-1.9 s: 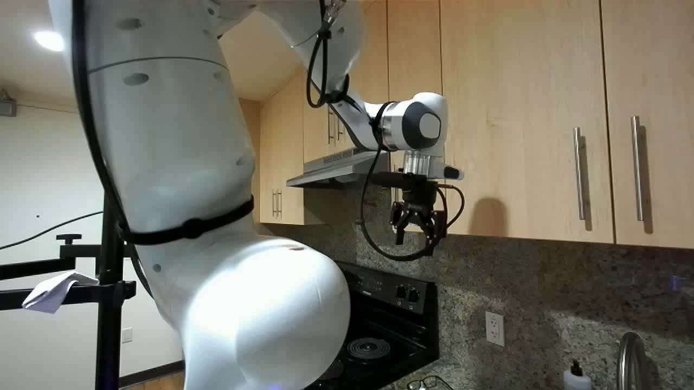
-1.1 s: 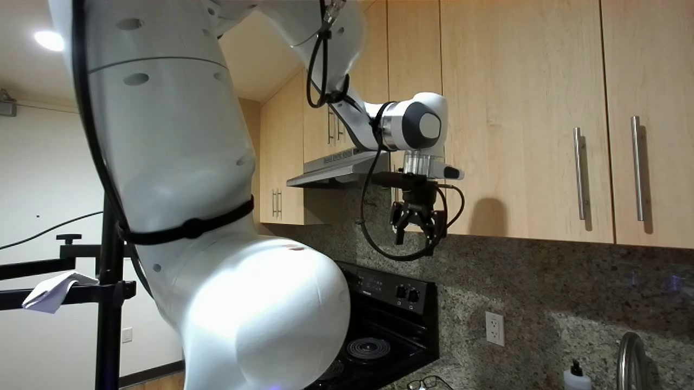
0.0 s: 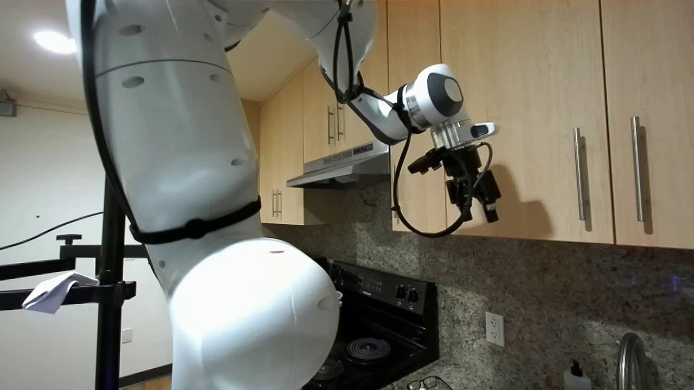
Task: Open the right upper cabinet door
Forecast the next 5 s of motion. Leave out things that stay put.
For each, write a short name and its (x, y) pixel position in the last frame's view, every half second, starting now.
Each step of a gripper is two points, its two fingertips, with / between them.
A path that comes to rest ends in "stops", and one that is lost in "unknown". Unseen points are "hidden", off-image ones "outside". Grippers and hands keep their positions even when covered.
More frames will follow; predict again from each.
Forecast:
gripper: (493, 221)/(470, 220) (525, 191)/(506, 193) (528, 195)/(509, 197) (591, 171)/(566, 186) (630, 139)/(602, 162) (645, 145)/(616, 168) (664, 143)/(634, 168) (663, 145)/(634, 168) (656, 153)/(632, 166) (653, 159)/(632, 167) (659, 165)/(635, 173)

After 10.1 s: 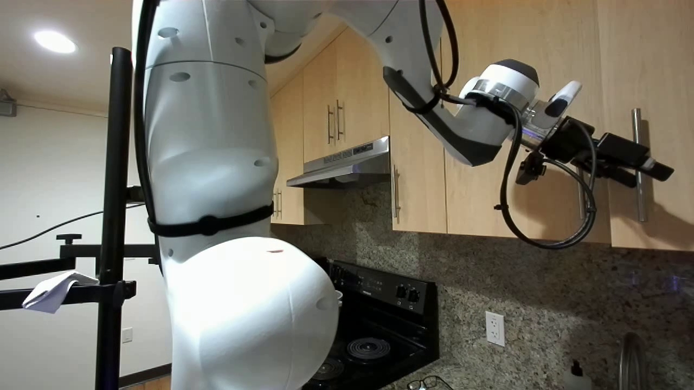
gripper: (668, 175)/(640, 182) (663, 176)/(635, 182) (691, 168)/(661, 175) (680, 162)/(650, 170) (645, 167)/(619, 176) (671, 168)/(645, 180) (672, 169)/(647, 180) (672, 170)/(648, 180) (670, 173)/(648, 180) (671, 174)/(647, 180) (686, 173)/(651, 179)

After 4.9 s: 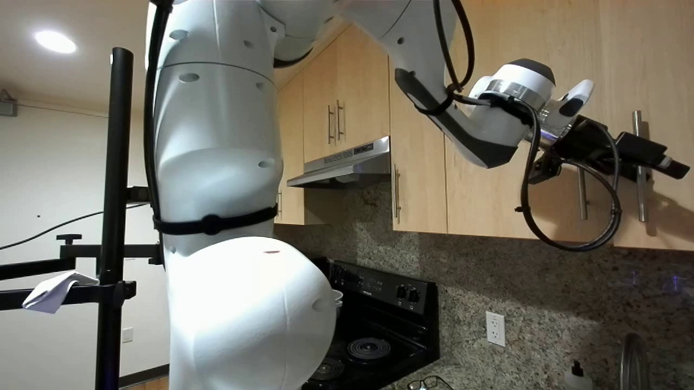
light wood cabinet door with metal handle: (650, 122) (649, 123) (648, 124) (648, 124) (648, 124) (650, 124) (653, 126) (656, 127) (661, 128) (666, 129) (671, 130)
gripper: (684, 173)/(650, 179) (693, 172)/(653, 178) outside/(654, 178) outside/(656, 177) outside/(657, 177) outside/(658, 178) outside/(669, 176) outside/(685, 173) outside outside outside

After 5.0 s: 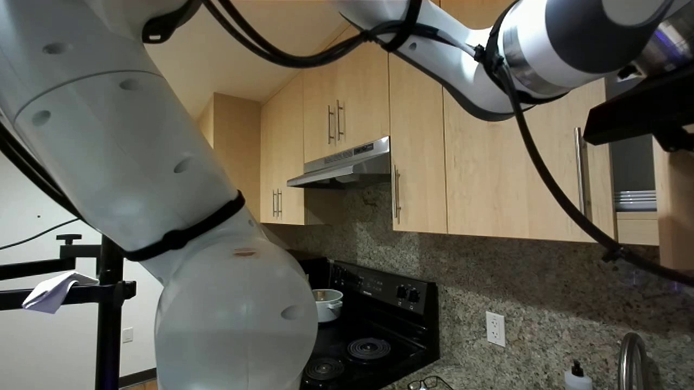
gripper: outside outside outside outside outside outside outside outside outside outside/(656, 171) outside/(643, 155)

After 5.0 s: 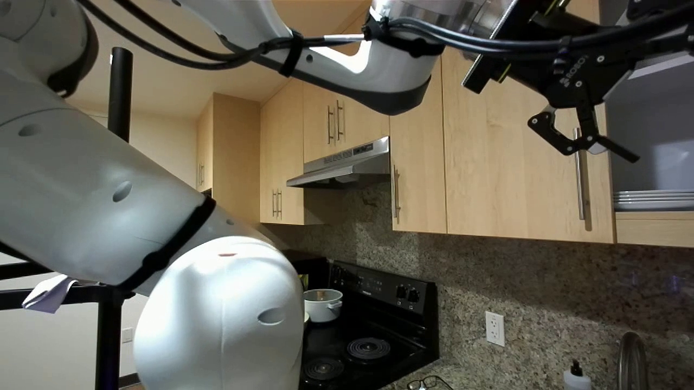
gripper: outside/(643, 155) outside/(617, 148) outside/(634, 138) outside/(655, 126) outside/(677, 124) outside outside outside outside outside outside

